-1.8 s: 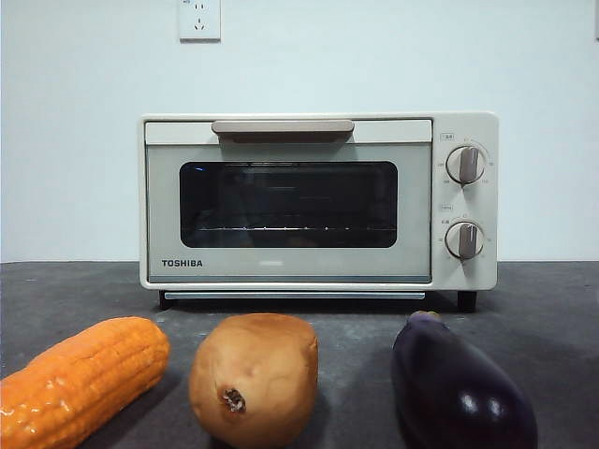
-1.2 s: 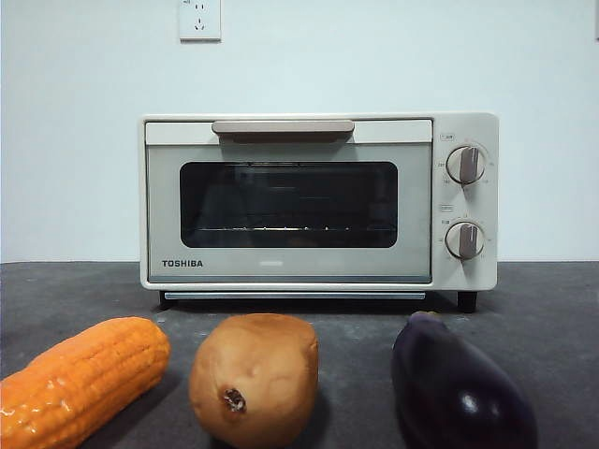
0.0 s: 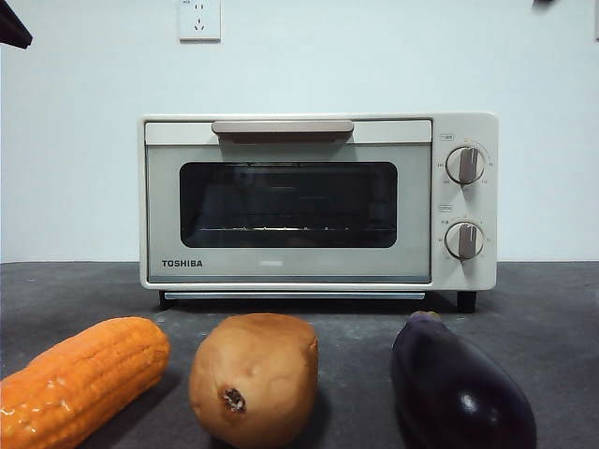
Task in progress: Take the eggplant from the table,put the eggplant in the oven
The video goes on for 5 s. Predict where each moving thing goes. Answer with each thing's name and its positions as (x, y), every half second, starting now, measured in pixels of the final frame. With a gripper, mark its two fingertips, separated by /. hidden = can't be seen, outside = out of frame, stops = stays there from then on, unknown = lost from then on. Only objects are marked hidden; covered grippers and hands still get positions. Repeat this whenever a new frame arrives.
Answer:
purple eggplant: (460, 391) (461, 391) (489, 392) (533, 159) hidden hidden (578, 6) (521, 41) (420, 120) (320, 198) (318, 212)
oven door with glass window: (288, 201) (288, 201) (288, 201) (288, 201) (288, 201) (286, 203) (281, 263) (279, 301) stops
left gripper: (26, 46)/(31, 38) (27, 46)/(33, 39) (27, 47)/(33, 39) (144, 56)/(150, 50) (234, 100)/(242, 98) (263, 138)/(272, 135) (254, 120)/(263, 115) (151, 116)/(159, 112) outside outside outside
right gripper: (541, 6)/(597, 42) (407, 287)/(503, 310) (390, 365)/(475, 358) (444, 150)/(511, 163) outside outside outside (432, 17)/(487, 37) (360, 117)/(391, 112) (287, 217)/(295, 187) (284, 231)/(292, 201)

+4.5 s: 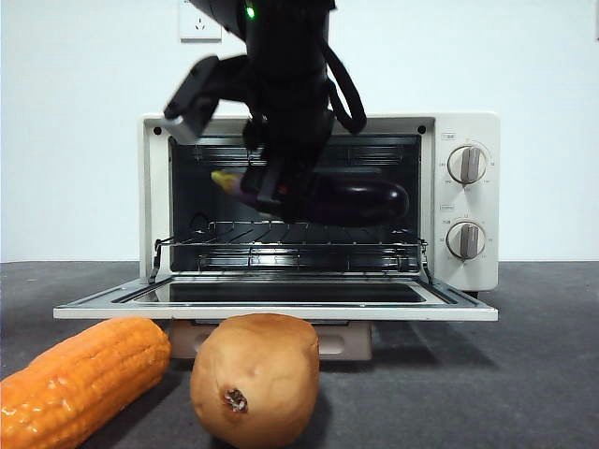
purple eggplant: (320, 197) (318, 211) (317, 213) (316, 214) (316, 214) (318, 213) (318, 204) (315, 204) stops
oven door with glass window: (279, 301) (279, 301) (279, 301) (279, 301) (279, 301) (281, 296) (283, 261) (287, 231) (291, 201) stops
left gripper: outside outside outside (39, 320)/(47, 313) (62, 331)/(70, 324) (82, 331)/(90, 324) (101, 291)/(108, 283) (129, 210)/(134, 203) (156, 127)/(161, 122) (130, 36)/(135, 30) (56, 53)/(63, 45)
right gripper: (287, 217)/(295, 187) (284, 230)/(292, 201) outside outside outside outside outside outside outside outside (485, 40)/(492, 49)

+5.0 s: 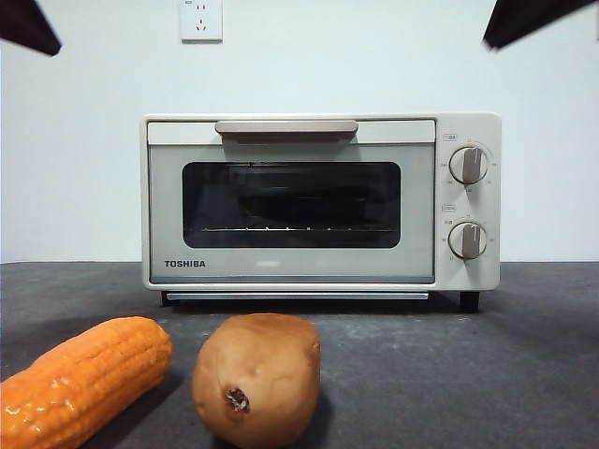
left gripper: (52, 54)/(60, 46) (46, 70)/(52, 62) (23, 47)/(29, 40) outside outside outside outside outside outside outside outside
right gripper: (485, 40)/(492, 49) (481, 66)/(488, 75) (479, 77)/(486, 85) (479, 77)/(486, 85) (479, 76)/(486, 84) (479, 75)/(485, 83) (478, 74)/(485, 82) (478, 74)/(485, 82) outside outside outside

